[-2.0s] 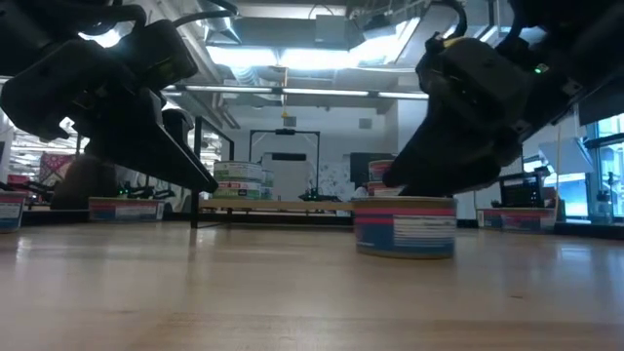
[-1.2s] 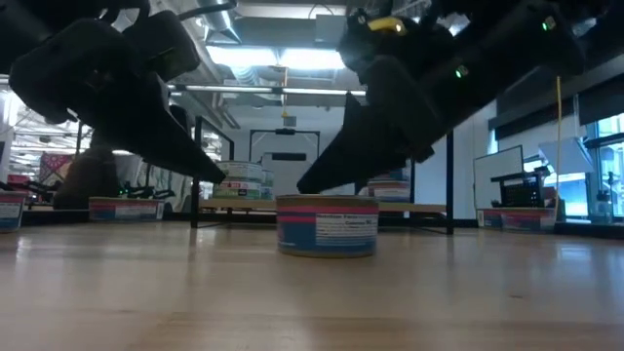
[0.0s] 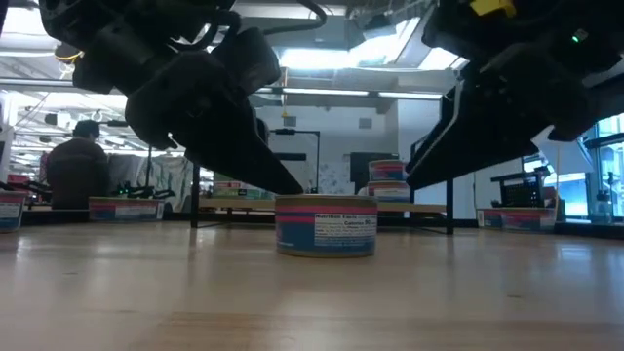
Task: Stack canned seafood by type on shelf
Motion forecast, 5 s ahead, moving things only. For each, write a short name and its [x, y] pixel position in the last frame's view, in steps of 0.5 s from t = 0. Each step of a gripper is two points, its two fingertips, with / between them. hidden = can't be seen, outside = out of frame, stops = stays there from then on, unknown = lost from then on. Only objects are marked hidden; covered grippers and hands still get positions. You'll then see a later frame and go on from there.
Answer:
blue and pink salmon can: [326, 225] [319, 225] [315, 224] [311, 222] [308, 220] [307, 218] [306, 216] [302, 213] [298, 209] [302, 205] [310, 197]
robot's left gripper: [297, 192]/[295, 190] [284, 204]/[280, 205] [273, 208]/[268, 207] [271, 210]/[266, 209] [271, 210]/[266, 210] [271, 210]/[265, 210] [270, 211]/[264, 210] [270, 210]/[265, 210] [271, 208]/[266, 207] [263, 165]/[258, 159] [242, 152]/[236, 145]
robot's right gripper: [411, 181]/[408, 170] [399, 176]/[387, 159] [376, 211]/[354, 165] [369, 229]/[338, 171] [356, 245]/[324, 185] [353, 263]/[317, 204] [340, 261]/[307, 203] [333, 250]/[309, 208] [324, 242]/[304, 201] [317, 226]/[309, 192] [322, 210]/[321, 183]

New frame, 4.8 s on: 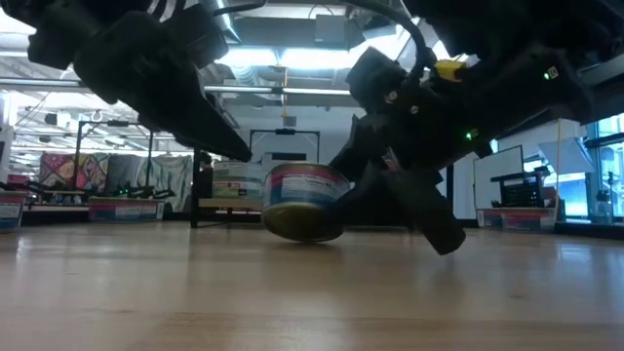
blue and pink salmon can: [305, 202] [320, 188] [341, 169] [370, 142] [385, 149] [395, 165] [406, 181] [401, 189] stops
robot's left gripper: [247, 155]/[242, 148] [234, 152]/[225, 144] [232, 151]/[224, 142] [227, 149]/[216, 139] [227, 148]/[216, 139] [227, 148]/[216, 139] [227, 148]/[216, 139] [227, 148]/[216, 139] [238, 141]/[228, 133] [138, 168]/[129, 169] [23, 157]/[16, 166]
robot's right gripper: [319, 218]/[317, 188] [327, 203]/[328, 177] [340, 172]/[344, 146] [372, 141]/[375, 119] [387, 169]/[388, 151] [398, 184]/[400, 168] [403, 189]/[404, 172] [396, 189]/[397, 167] [359, 136]/[356, 133] [375, 141]/[377, 151] [376, 144]/[378, 152]

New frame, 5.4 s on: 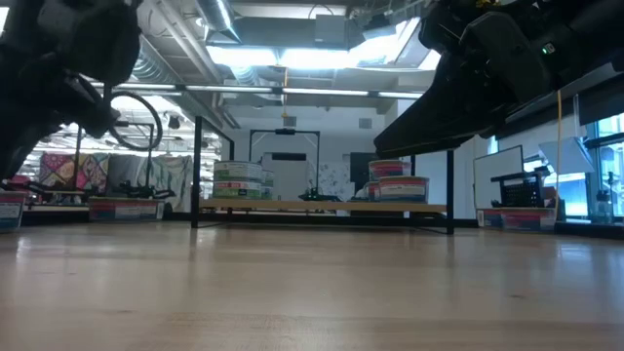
blue and pink salmon can: [0, 212] [4, 213] [34, 215] [116, 218] [200, 221] [244, 223] stops
robot's left gripper: [2, 175]/outside [3, 187]/outside [58, 192]/[33, 194] [145, 194]/[123, 192] [242, 201]/[226, 200] [253, 150]/[240, 142] [230, 180]/[216, 176] [215, 200]/[199, 198] [211, 212]/[195, 211] stops
robot's right gripper: [376, 144]/[378, 153] [377, 146]/[379, 154] [379, 146]/[379, 155] [379, 147]/[379, 155] [378, 146]/[379, 154] [375, 143]/[378, 151] [373, 138]/[375, 148] [372, 136]/[375, 146] [363, 101]/[355, 107] [356, 87]/[344, 85] [313, 153]/[305, 129]

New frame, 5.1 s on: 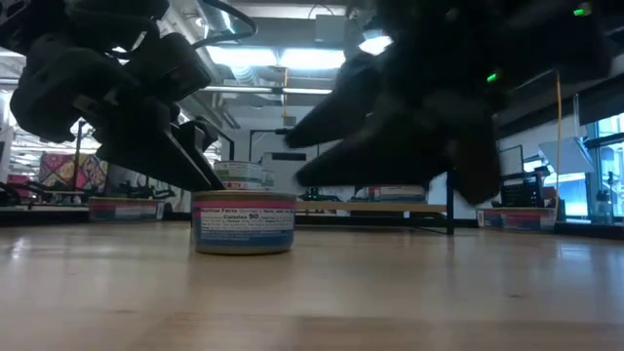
blue and pink salmon can: [244, 222] [240, 214] [240, 212] [241, 203] [253, 193] [294, 161] [368, 99] [384, 124] [400, 149] [406, 158] [403, 157]
robot's left gripper: [207, 212]/[190, 211] [203, 214]/[186, 212] [203, 214]/[187, 212] [205, 213]/[188, 211] [210, 208]/[195, 206] [178, 187]/[166, 182] [193, 190]/[189, 187] stops
robot's right gripper: [299, 179]/[290, 144] [282, 226]/[264, 178] [287, 249]/[262, 195] [268, 253]/[245, 198] [260, 233]/[248, 196] [305, 169]/[297, 143] [362, 108]/[360, 93] [382, 133]/[383, 121] [397, 159]/[399, 147] [400, 165]/[402, 151] [396, 174]/[399, 155]

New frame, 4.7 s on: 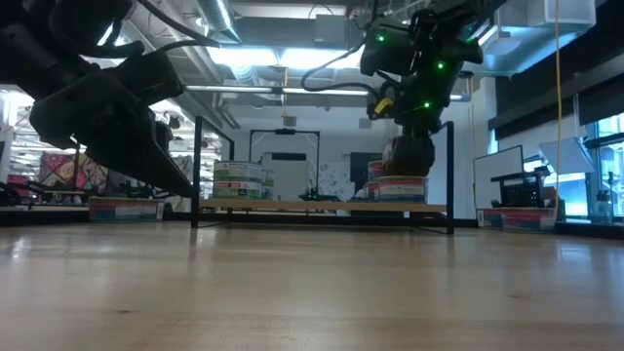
robot's left gripper: [193, 192]/[188, 191] [193, 192]/[189, 190] [193, 192]/[189, 190] [193, 192]/[189, 190] [193, 192]/[189, 190] [193, 191]/[189, 190] [197, 187]/[193, 185] [243, 125]/[238, 121] [207, 98]/[177, 88] outside outside
robot's right gripper: [399, 169]/[402, 151] [394, 170]/[396, 153] [392, 167]/[397, 152] [385, 166]/[393, 152] [383, 166]/[392, 154] [386, 162]/[393, 150] [361, 141]/[363, 135] [369, 106]/[362, 127] [374, 199]/[372, 194] [356, 193]/[363, 184] [357, 194]/[363, 185]

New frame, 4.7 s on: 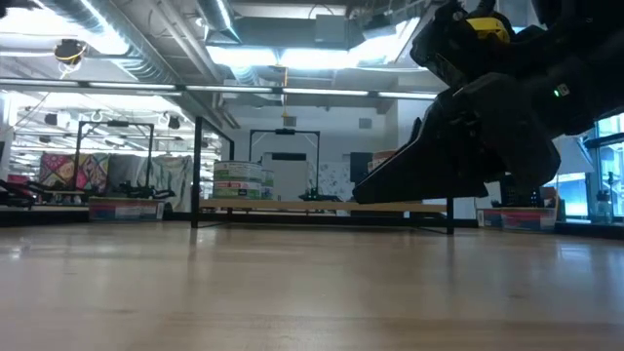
blue and pink salmon can: hidden hidden hidden hidden [41, 223] [177, 226] [252, 227] [293, 227] [293, 227] [291, 226] [283, 220]
robot's left gripper: outside outside outside outside [24, 206]/outside [175, 215]/[138, 216] [292, 205]/[279, 206] [271, 135]/[256, 128] [271, 167]/[259, 163] [263, 195]/[250, 195] [252, 205]/[238, 207]
robot's right gripper: [356, 193]/[363, 184] [357, 194]/[363, 185] [357, 194]/[362, 185] [357, 195]/[363, 186] [358, 197]/[364, 187] [358, 197]/[363, 187] [359, 197]/[364, 187] [358, 196]/[363, 187] [357, 194]/[363, 185] [357, 195]/[363, 186] [347, 164]/[335, 135]

